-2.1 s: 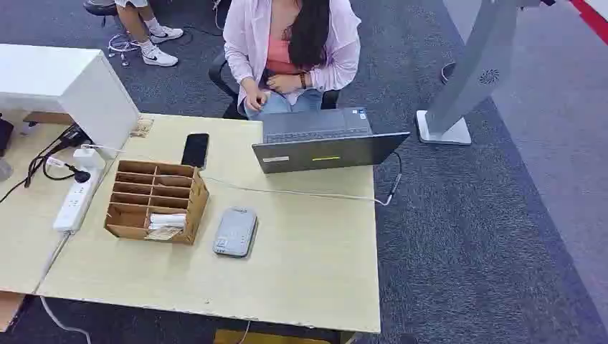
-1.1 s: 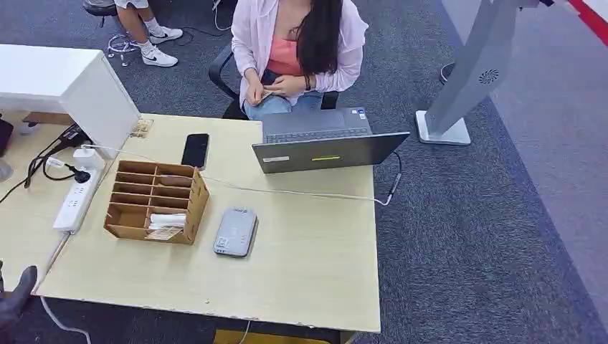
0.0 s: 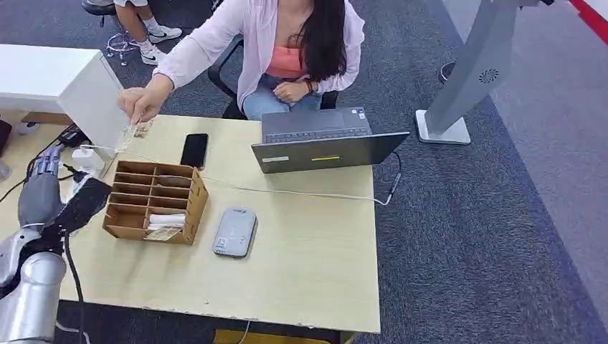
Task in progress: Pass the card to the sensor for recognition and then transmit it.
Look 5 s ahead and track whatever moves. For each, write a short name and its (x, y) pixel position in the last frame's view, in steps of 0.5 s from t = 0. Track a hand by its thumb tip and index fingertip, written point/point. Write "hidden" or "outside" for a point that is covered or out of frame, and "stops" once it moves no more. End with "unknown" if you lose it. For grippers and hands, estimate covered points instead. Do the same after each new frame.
pale printed card: (126, 139) (122, 167) (117, 195) (117, 185) (117, 175) (124, 169) (154, 167) (211, 169) (227, 188) (232, 205) (218, 193)
robot hand: (89, 179)/(60, 146) (101, 194)/(74, 145) (112, 210)/(87, 144) (112, 196)/(95, 152) (113, 183)/(103, 159) (120, 175)/(116, 163) (151, 172)/(147, 160) (207, 173)/(207, 159) (224, 192)/(223, 178) (229, 210)/(229, 195) (216, 198)/(215, 185)
human hand on the left: (136, 118)/(127, 117) (134, 149)/(125, 147) (133, 180)/(123, 177) (144, 170)/(130, 161) (156, 161)/(137, 146) (201, 138)/(185, 129) (281, 103)/(274, 112) stops
human hand on the right: (279, 86)/(275, 92) (279, 88)/(275, 94) (278, 90)/(275, 96) (278, 90)/(274, 96) (278, 90)/(274, 96) (276, 87)/(272, 94) (273, 82)/(267, 88) stops

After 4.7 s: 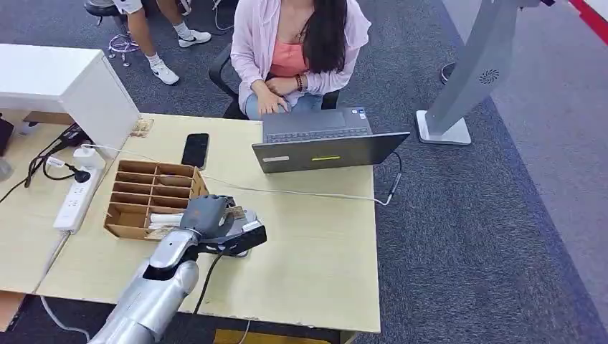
pale printed card: (234, 212) (208, 181) (123, 106) (121, 103) (210, 132) (240, 145) (237, 145) (232, 140) (234, 141) (237, 144) (238, 146)
robot hand: (231, 217)/(231, 202) (206, 185)/(205, 173) (120, 112)/(118, 98) (117, 111)/(116, 96) (143, 152)/(122, 101) (156, 194)/(129, 138) (176, 284)/(168, 227) (165, 282)/(158, 226) (162, 271)/(154, 215) (160, 258)/(150, 202) (158, 242)/(147, 186)
human hand on the left: (287, 105)/(279, 113) (281, 105)/(275, 113) (143, 93)/(153, 118) (134, 100)/(133, 111) (212, 120)/(207, 128) (239, 130)/(233, 143) (238, 131)/(230, 142) (228, 127)/(225, 137) (231, 128)/(226, 140) (238, 131)/(229, 143) (241, 132)/(230, 144)

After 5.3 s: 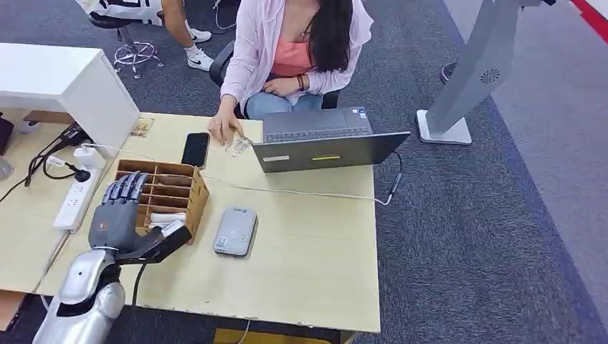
yellow printed card: hidden (163, 233) (163, 233) (163, 233) (163, 233) (163, 233) (163, 233) (164, 232) (167, 231) (163, 219) (144, 187)
wooden desk organizer: (157, 201) (157, 201) (157, 201) (157, 201) (157, 201) (157, 201) (157, 201) (156, 203) (150, 211) (146, 219) (146, 219)
robot hand: (158, 230)/(145, 175) (165, 239)/(153, 180) (168, 239)/(156, 183) (171, 243)/(159, 188) (173, 248)/(161, 194) (173, 248)/(163, 194) (175, 248)/(165, 194) (172, 236)/(169, 202) (169, 227)/(172, 218) (161, 215)/(165, 205) (141, 181)/(146, 170)
human hand on the left: (241, 133)/(230, 144) (240, 133)/(229, 144) (238, 133)/(227, 143) (237, 133)/(227, 143) (237, 133)/(226, 143) (235, 132)/(226, 142) (235, 132)/(226, 142) (235, 132)/(226, 142) (236, 133)/(227, 143) (232, 132)/(223, 142) (222, 131)/(215, 139)
human hand on the right: (271, 81)/(263, 87) (282, 49)/(274, 48) (283, 5)/(270, 6) (264, 14)/(249, 18) (237, 32)/(219, 40) (257, 30)/(239, 41) (239, 41)/(223, 48) (263, 84)/(252, 94) (271, 92)/(265, 99) stops

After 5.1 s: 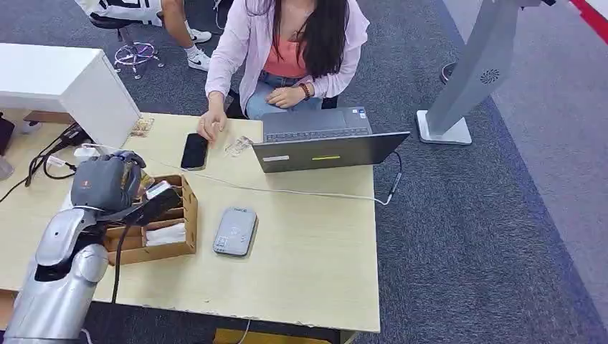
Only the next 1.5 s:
yellow printed card: (141, 181) (89, 92) (105, 97) (229, 140)
robot hand: (137, 174)/(143, 163) (96, 87)/(98, 75) (101, 105)/(108, 68) (105, 134)/(104, 79)
human hand on the left: (220, 130)/(213, 139) (105, 87)/(100, 98) (116, 90)/(113, 98) (229, 129)/(222, 133)

